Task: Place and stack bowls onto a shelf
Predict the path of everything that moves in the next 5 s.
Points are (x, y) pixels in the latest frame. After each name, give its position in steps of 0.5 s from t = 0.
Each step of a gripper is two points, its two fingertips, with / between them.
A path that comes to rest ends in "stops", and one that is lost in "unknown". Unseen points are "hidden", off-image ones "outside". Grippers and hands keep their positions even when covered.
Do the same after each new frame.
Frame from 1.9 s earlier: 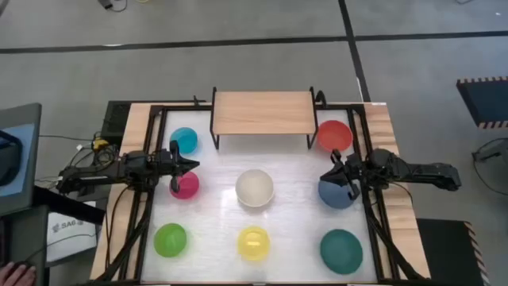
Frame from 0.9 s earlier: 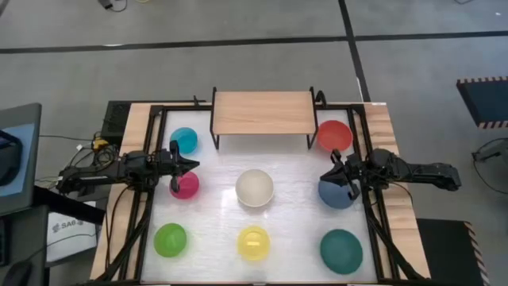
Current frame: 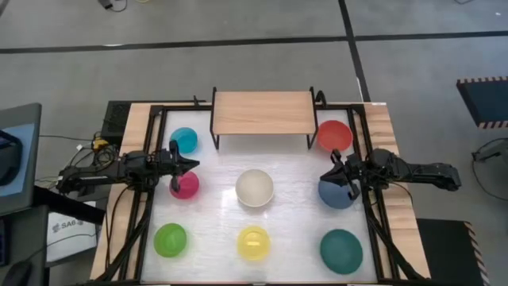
red bowl: (334, 137) (334, 137) (334, 137) (334, 137) (334, 137) (334, 137) (334, 137) (334, 137) (334, 137) (334, 136) (335, 126)
robot's left gripper: (199, 161)/(199, 161) (192, 142)/(192, 142) (180, 128)/(180, 128) (200, 129)/(200, 129) (209, 120)/(211, 122) (205, 113)/(210, 116) (205, 115)/(210, 119) (207, 122)/(211, 126) (205, 126)/(210, 130) (206, 127)/(211, 131) (211, 121)/(216, 126)
robot's right gripper: (321, 180)/(320, 179) (321, 180)/(320, 179) (342, 136)/(342, 135) (333, 125)/(334, 124) (341, 118)/(343, 118) (349, 130)/(358, 132) (347, 140)/(355, 141) (347, 142)/(352, 143) (345, 144)/(352, 145) (344, 144)/(349, 144) (354, 129)/(355, 129)

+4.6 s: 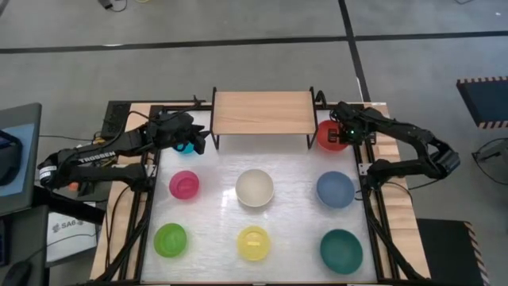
red bowl: (333, 136) (336, 124) (330, 99) (309, 103) (288, 106) (267, 106) (244, 105) (231, 103) stops
dark blue bowl: (336, 190) (336, 190) (336, 190) (336, 190) (336, 190) (336, 190) (336, 190) (336, 190) (336, 190) (325, 185) (314, 179)
robot's left gripper: (206, 127)/(211, 131) (214, 118)/(218, 123) (251, 102)/(256, 110) (273, 89)/(279, 99) (274, 93)/(275, 96) (259, 90)/(259, 90) (229, 92)/(229, 92) (219, 93)/(221, 95) (214, 79)/(221, 86) (216, 82)/(224, 91) (221, 98)/(228, 107)
robot's right gripper: (345, 144)/(349, 144) (354, 125)/(354, 125) (349, 94)/(350, 94) (316, 94)/(317, 94) (306, 99)/(307, 99) (295, 99)/(302, 95) (289, 100)/(298, 94) (295, 121)/(305, 118) (328, 158)/(338, 153) (338, 177)/(347, 172) (335, 183)/(336, 182)

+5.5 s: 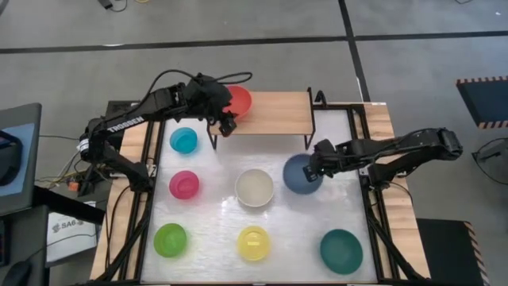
dark blue bowl: (303, 174) (292, 159) (280, 143) (268, 128) (254, 111) (238, 95) (234, 98) (230, 100) stops
robot's left gripper: (234, 104)/(240, 114) (258, 113)/(262, 124) (267, 118)/(271, 129) (263, 112)/(265, 116) (257, 105)/(257, 105) (232, 79)/(232, 79) (224, 87)/(224, 87) (220, 77)/(225, 82) (222, 78)/(227, 83) (213, 68)/(217, 74) (239, 96)/(242, 104)
robot's right gripper: (315, 166)/(315, 166) (303, 131)/(303, 131) (294, 127)/(295, 126) (285, 118)/(286, 117) (283, 115)/(292, 109) (286, 122)/(295, 117) (288, 136)/(298, 132) (300, 161)/(309, 157) (302, 198)/(311, 192) (307, 202)/(315, 194) (329, 214)/(334, 205)

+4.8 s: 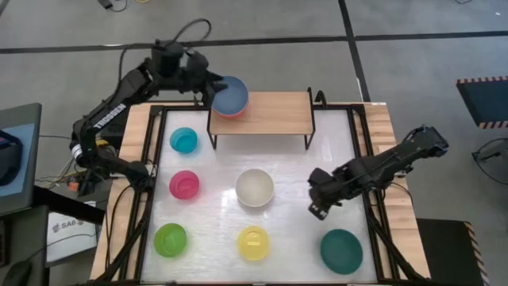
dark teal bowl: (341, 251) (341, 251) (341, 251) (330, 247) (308, 209) (287, 170) (280, 159) (276, 154) stops
robot's left gripper: (225, 79)/(229, 86) (245, 123)/(248, 132) (245, 139)/(249, 148) (245, 142)/(249, 151) (256, 148)/(259, 157) (265, 149)/(269, 158) (265, 137)/(270, 144) (263, 136)/(266, 140) stops
robot's right gripper: (318, 204)/(325, 195) (337, 225)/(342, 215) (338, 238)/(341, 228) (335, 231)/(335, 230) (316, 192)/(317, 191) (298, 153)/(299, 153) (292, 146)/(293, 145) (285, 138)/(285, 138) stops

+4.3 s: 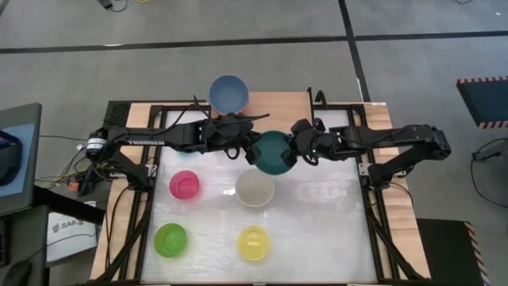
dark teal bowl: (274, 153) (274, 153) (274, 153) (275, 153) (261, 132) (246, 110) (231, 91) (227, 91) (229, 93) stops
robot's left gripper: (263, 135)/(263, 135) (264, 137)/(264, 137) (265, 139)/(268, 145) (265, 138)/(266, 139) (262, 132)/(262, 132) (237, 89)/(237, 89) (217, 68)/(217, 68) (219, 80)/(219, 80) (219, 85)/(222, 88) (219, 65)/(224, 69) (215, 88)/(220, 92)
robot's right gripper: (283, 139)/(286, 137) (286, 138)/(287, 138) (287, 137)/(287, 136) (286, 136)/(287, 136) (281, 130)/(291, 121) (283, 127)/(295, 117) (287, 130)/(300, 121) (287, 126)/(300, 118) (287, 127)/(299, 120) (286, 134)/(299, 126) (278, 150)/(289, 143)

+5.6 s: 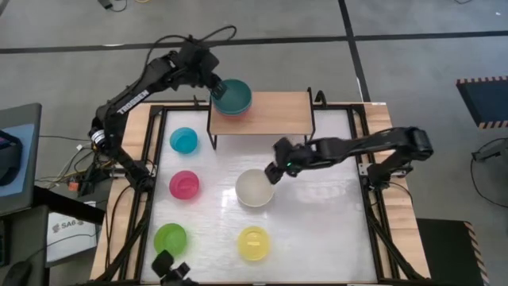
white bowl: (255, 188) (255, 188) (260, 174) (269, 152) (284, 115) (287, 107) (286, 105) (286, 104) (286, 104) (286, 104) (281, 112)
robot's left gripper: (216, 75)/(221, 79) (216, 82)/(221, 87) (214, 93)/(219, 99) (214, 98)/(219, 104) (218, 111)/(223, 118) (226, 129)/(230, 135) (225, 124)/(229, 131) (208, 115)/(214, 120) (209, 117)/(214, 122) (202, 125)/(207, 131) (216, 118)/(221, 124)
robot's right gripper: (266, 170)/(276, 162) (265, 187)/(275, 179) (269, 183)/(270, 183) (289, 122)/(289, 122) (301, 106)/(302, 106) (300, 103)/(305, 103) (301, 99)/(309, 97) (294, 128)/(301, 124) (301, 103)/(309, 102) (297, 105)/(304, 105) (294, 100)/(295, 100)

